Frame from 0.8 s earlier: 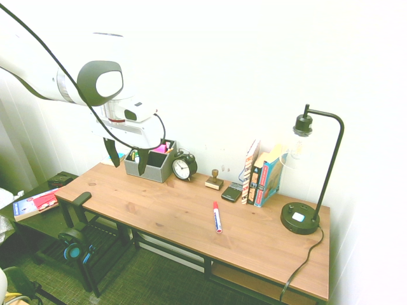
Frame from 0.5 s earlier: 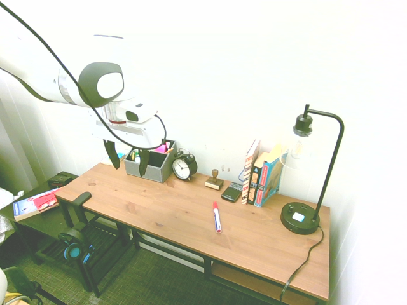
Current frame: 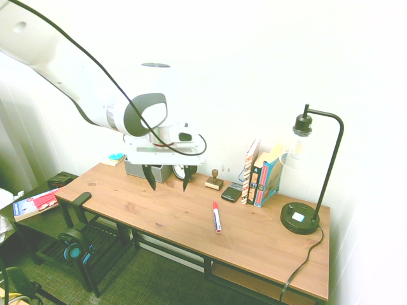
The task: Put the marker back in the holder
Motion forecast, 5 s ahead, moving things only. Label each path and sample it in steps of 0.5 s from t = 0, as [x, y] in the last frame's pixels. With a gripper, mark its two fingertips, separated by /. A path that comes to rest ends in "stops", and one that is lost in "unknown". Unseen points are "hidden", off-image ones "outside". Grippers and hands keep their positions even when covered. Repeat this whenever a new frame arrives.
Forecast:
white marker with red cap: [217, 217] [217, 217] [217, 217] [215, 217] [184, 205] [154, 194] [129, 183] [134, 170] [139, 158] [147, 160] [149, 162]
gripper: [186, 188]/[159, 187] [217, 212]/[191, 213] [223, 219]/[200, 219] [221, 219]/[206, 219] [218, 221]/[211, 220] [197, 201]/[194, 201] [120, 184]/[118, 183] [110, 161]/[109, 160] [132, 154]/[131, 152] [146, 158]/[146, 157] [151, 161]/[150, 158]

